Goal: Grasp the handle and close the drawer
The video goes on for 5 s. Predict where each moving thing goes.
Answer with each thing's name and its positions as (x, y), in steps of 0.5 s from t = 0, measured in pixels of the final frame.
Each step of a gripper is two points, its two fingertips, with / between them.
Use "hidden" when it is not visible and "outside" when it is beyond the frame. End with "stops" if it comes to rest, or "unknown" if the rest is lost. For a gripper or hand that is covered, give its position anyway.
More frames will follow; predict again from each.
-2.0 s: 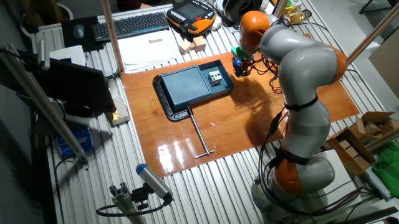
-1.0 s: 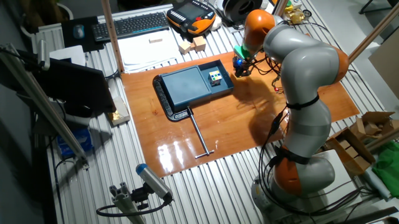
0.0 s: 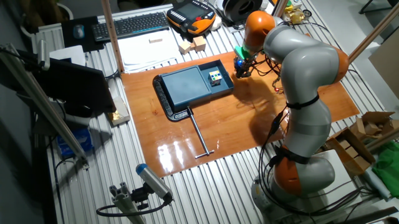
gripper: (236, 76)/(236, 76) (235, 75)/(236, 76) (234, 73)/(236, 77) (233, 72)/(235, 76) (231, 70)/(233, 77) (229, 70)/(232, 78) (227, 69)/(231, 78) stops

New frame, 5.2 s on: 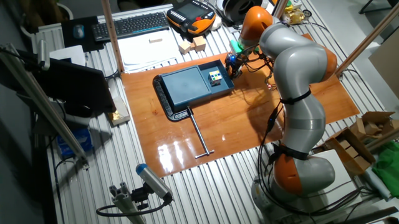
blue-gray drawer: (209, 82) (209, 82) (209, 82) (209, 82) (208, 82) (207, 82) (205, 83) (203, 83) (202, 84) stops
Rubik's cube: (215, 78) (215, 78) (215, 78) (215, 78) (214, 78) (213, 78) (211, 79) (209, 79) (208, 80) stops
gripper: (224, 71)/(228, 79) (224, 71)/(228, 79) (224, 72)/(227, 78) (224, 73)/(227, 78) (224, 73)/(226, 78) (222, 73)/(225, 78) (221, 73)/(224, 78) (219, 74)/(222, 79) (218, 75)/(220, 80) stops

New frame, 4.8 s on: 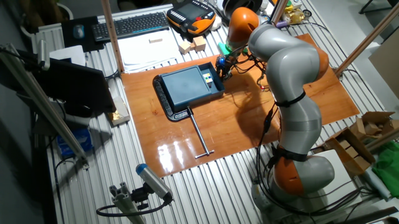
blue-gray drawer: (200, 85) (199, 85) (198, 85) (197, 85) (196, 86) (196, 86) (195, 86) (194, 86) stops
gripper: (216, 75)/(219, 80) (215, 76)/(218, 81) (214, 76)/(217, 81) (213, 76)/(216, 81) (212, 76)/(215, 82) (211, 77)/(214, 82) (210, 77)/(213, 82) (209, 78)/(212, 83) stops

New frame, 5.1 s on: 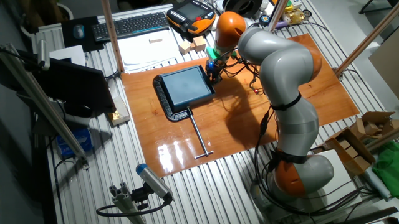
gripper: (207, 79)/(210, 84) (206, 79)/(209, 84) (205, 79)/(208, 85) (204, 80)/(207, 85) (203, 80)/(206, 86) (203, 80)/(206, 86) (203, 81)/(205, 86) (203, 80)/(205, 86) (202, 79)/(206, 86) (204, 73)/(210, 85) (211, 70)/(219, 80)

